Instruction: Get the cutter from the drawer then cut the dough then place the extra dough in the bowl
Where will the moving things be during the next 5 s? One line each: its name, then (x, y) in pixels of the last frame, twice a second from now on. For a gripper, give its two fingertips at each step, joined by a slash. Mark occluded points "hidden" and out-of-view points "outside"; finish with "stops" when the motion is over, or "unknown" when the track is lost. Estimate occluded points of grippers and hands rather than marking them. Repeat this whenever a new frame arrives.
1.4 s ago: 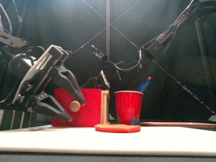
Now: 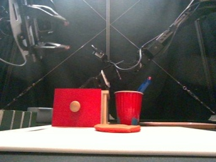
round metal cutter with handle: hidden hidden hidden hidden hidden hidden hidden hidden hidden (81, 75) (103, 71)
robot's left gripper: (70, 51)/(68, 22) (74, 32)/(65, 11) (73, 32)/(63, 16) (70, 34)/(61, 19) (66, 33)/(56, 18) (65, 35)/(55, 20) (64, 36)/(53, 21) (65, 38)/(55, 23) (64, 43)/(56, 28) (64, 44)/(57, 30) (64, 45)/(57, 31)
robot's right gripper: (80, 90)/(80, 90) (77, 74)/(77, 74) (87, 63)/(87, 63) (91, 62)/(91, 63) (84, 78)/(87, 81) (82, 84)/(85, 86) (82, 92)/(86, 93) (84, 96)/(87, 96) (82, 93)/(84, 93) (81, 71)/(83, 73) (101, 46)/(100, 49)

